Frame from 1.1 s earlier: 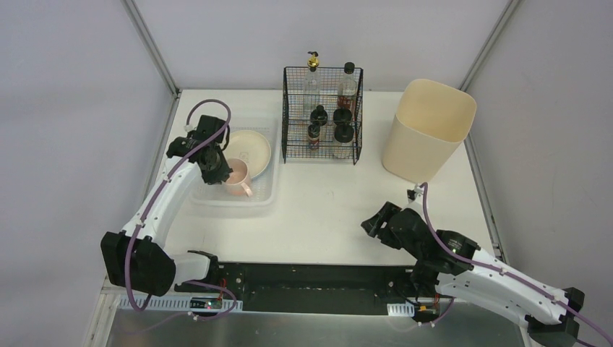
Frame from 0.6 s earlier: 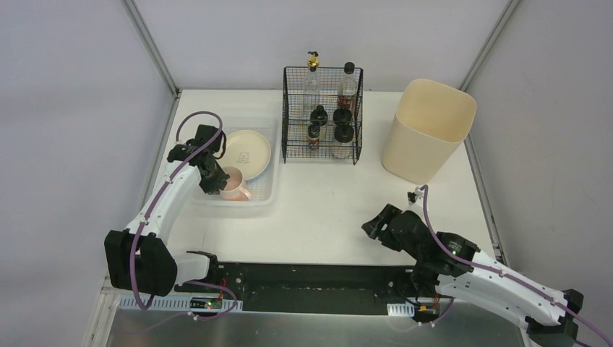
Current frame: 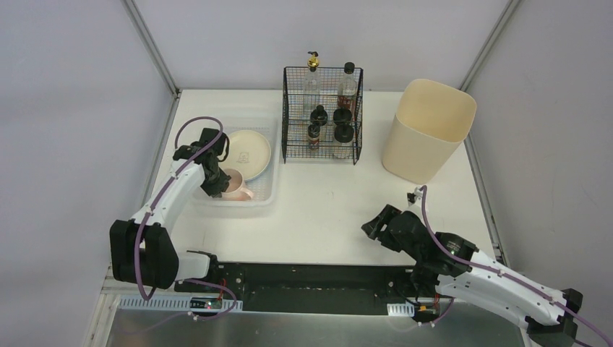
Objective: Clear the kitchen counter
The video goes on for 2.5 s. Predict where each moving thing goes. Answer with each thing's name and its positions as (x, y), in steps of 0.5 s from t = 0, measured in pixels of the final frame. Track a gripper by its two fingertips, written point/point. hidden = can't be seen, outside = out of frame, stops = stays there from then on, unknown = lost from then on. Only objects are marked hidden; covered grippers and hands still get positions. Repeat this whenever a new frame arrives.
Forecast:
left gripper: (229, 179)/(220, 192) (234, 180)/(214, 199) (237, 181)/(211, 201) (245, 181)/(215, 201) (259, 189)/(233, 199) (266, 196)/(246, 208)
right gripper: (362, 228)/(371, 239) (361, 228)/(371, 240) (358, 227)/(368, 238) (351, 216)/(359, 228) (347, 204)/(358, 214) (346, 196)/(363, 202)

